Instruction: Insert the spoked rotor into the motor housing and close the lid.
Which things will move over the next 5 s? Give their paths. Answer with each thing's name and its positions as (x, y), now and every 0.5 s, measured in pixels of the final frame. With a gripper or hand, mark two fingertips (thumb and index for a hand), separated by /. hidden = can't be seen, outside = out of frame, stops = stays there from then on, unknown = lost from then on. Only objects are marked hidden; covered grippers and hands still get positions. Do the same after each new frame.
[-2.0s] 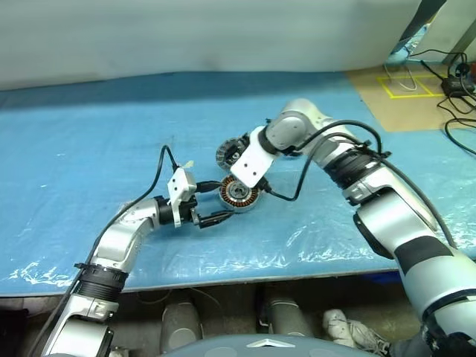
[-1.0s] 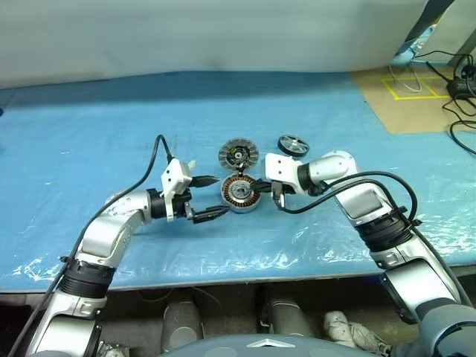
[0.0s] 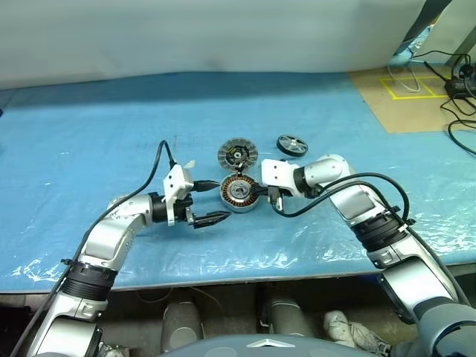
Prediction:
left gripper: (220, 184)/(231, 213) (222, 182)/(232, 211) (228, 176)/(239, 205) (221, 184)/(233, 213) (221, 185)/(232, 214) (221, 186)/(233, 214) (223, 183)/(234, 212) (224, 179)/(236, 208) (225, 179)/(237, 207) stops
right gripper: (250, 189)/(251, 192) (251, 189)/(251, 192) (245, 188)/(245, 191) (243, 187)/(244, 190) (236, 182)/(237, 185) (242, 183)/(242, 186) (258, 170)/(259, 173) (284, 146)/(286, 149) (288, 135)/(287, 142) (288, 135)/(286, 139) (290, 137)/(289, 144)

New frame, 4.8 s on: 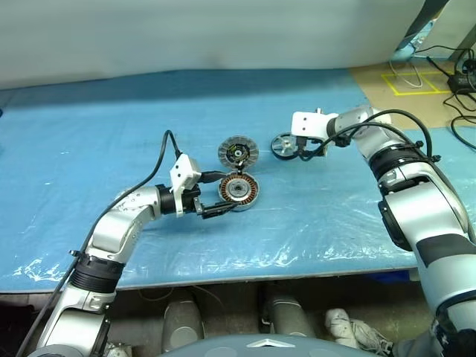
spoked rotor: (286, 147) (289, 147) (291, 150) (289, 153) (291, 161) (276, 167) (254, 170) (250, 175) (250, 177) (248, 174) (244, 183)
round gray motor lid: (238, 152) (241, 151) (240, 151) (239, 151) (241, 150) (240, 150) (239, 151) (248, 149) (246, 149) (237, 152) (236, 152)
left gripper: (228, 175)/(240, 203) (225, 181)/(237, 209) (223, 184)/(236, 212) (223, 186)/(235, 214) (221, 185)/(233, 213) (217, 180)/(229, 208) (214, 181)/(226, 208) (215, 180)/(229, 207) (216, 177)/(229, 205) (216, 180)/(230, 208) (216, 184)/(229, 211)
right gripper: (292, 137)/(291, 142) (287, 138)/(287, 147) (287, 140)/(286, 152) (285, 143)/(285, 157) (291, 150)/(290, 166) (279, 157)/(277, 175) (256, 160)/(255, 179) (252, 164)/(252, 184) (251, 165)/(252, 185) (250, 164)/(249, 184) (249, 162)/(251, 190)

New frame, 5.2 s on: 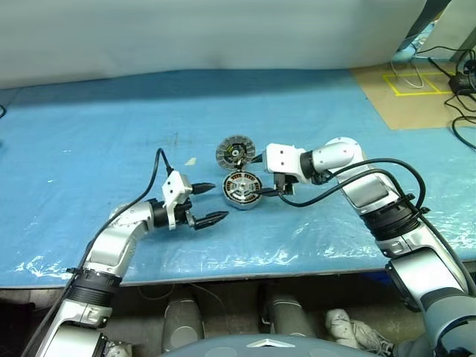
spoked rotor: (242, 187) (242, 187) (242, 187) (243, 187) (251, 189) (255, 190) (255, 190) (257, 190) (257, 190) hidden hidden
motor housing with copper coils: (242, 190) (242, 190) (242, 190) (243, 190) (251, 192) (255, 193) stops
round gray motor lid: (236, 152) (236, 152) (235, 152) (237, 152) (245, 153) (251, 155) (254, 167) (257, 185) stops
left gripper: (216, 186)/(229, 213) (218, 179)/(232, 207) (205, 173)/(220, 196) (184, 145)/(202, 161) (210, 124)/(223, 133) (251, 134)/(254, 137) (271, 156)/(272, 161) (272, 187)/(272, 192) (275, 179)/(275, 183) (235, 167)/(235, 171) (216, 174)/(217, 178)
right gripper: (249, 161)/(251, 192) (237, 167)/(239, 175) (241, 179)/(241, 184) (242, 176)/(242, 180) (270, 183)/(270, 186) (293, 191)/(292, 194) (318, 193)/(317, 196) (312, 189)/(312, 192) (303, 181)/(302, 184) (278, 166)/(270, 179) (266, 163)/(252, 185)
human hand on the right: outside outside outside outside outside outside outside outside outside (430, 157)/(406, 156) (290, 178)/(260, 167)

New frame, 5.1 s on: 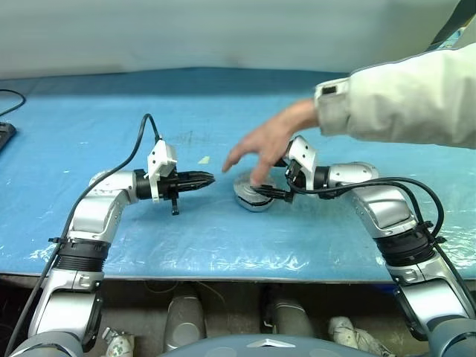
round gray motor lid: (254, 187) (254, 178) (252, 160) (253, 156) (255, 157) (258, 163) (260, 181) (261, 187) (256, 185) (255, 186) (251, 187)
left gripper: (214, 176)/(215, 180) (217, 174)/(217, 178) (220, 171)/(220, 175) (220, 159)/(221, 163) (231, 125)/(233, 128) (271, 149)/(273, 152) (280, 180)/(280, 184) (278, 177)/(278, 181) (246, 144)/(247, 148) (223, 168)/(223, 171) (217, 169)/(217, 173)
right gripper: (265, 163)/(250, 187) (279, 168)/(267, 193) (302, 168)/(287, 192) (301, 166)/(285, 190) (302, 166)/(285, 190) (316, 171)/(296, 195) (328, 172)/(305, 195) (319, 166)/(297, 190) (297, 156)/(278, 182) (262, 167)/(249, 192) (256, 172)/(246, 198)
human hand on the right: (255, 183)/(224, 170) (260, 193)/(230, 178) (260, 157)/(241, 156) (283, 139)/(266, 137) outside outside outside outside outside outside outside

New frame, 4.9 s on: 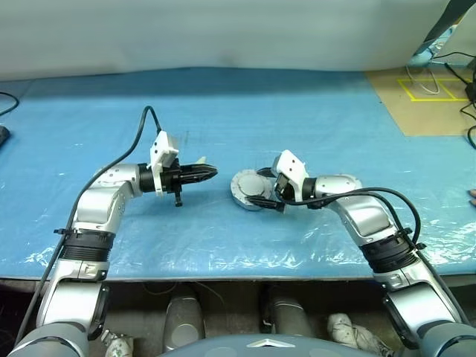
left gripper: (217, 169)/(217, 173) (217, 172)/(217, 176) (218, 172)/(219, 176) (219, 172)/(220, 176) (222, 173)/(222, 177) (224, 173)/(225, 176) (231, 173)/(233, 176) (237, 184)/(238, 188) (240, 186)/(240, 190) stops
human hand on the left: outside outside outside outside outside outside outside outside outside (266, 288)/(256, 244) (234, 232)/(234, 193)

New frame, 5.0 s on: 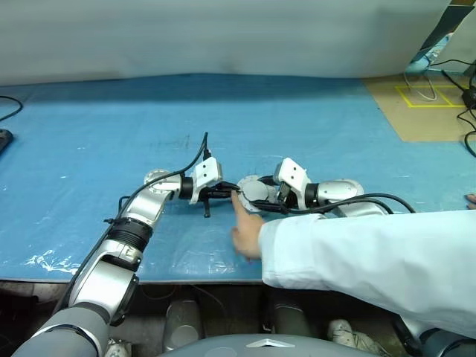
left gripper: (239, 187)/(240, 192) (240, 187)/(241, 193) (236, 190)/(237, 195) (230, 194)/(231, 198) (227, 196)/(228, 200) (223, 205)/(225, 208) (224, 202)/(225, 206) (225, 199)/(227, 203) (235, 163)/(237, 167) (243, 179)/(244, 184) (245, 182)/(245, 187)
human hand on the left: (234, 232)/(234, 193) (233, 246)/(226, 206) outside outside outside outside outside outside outside outside outside

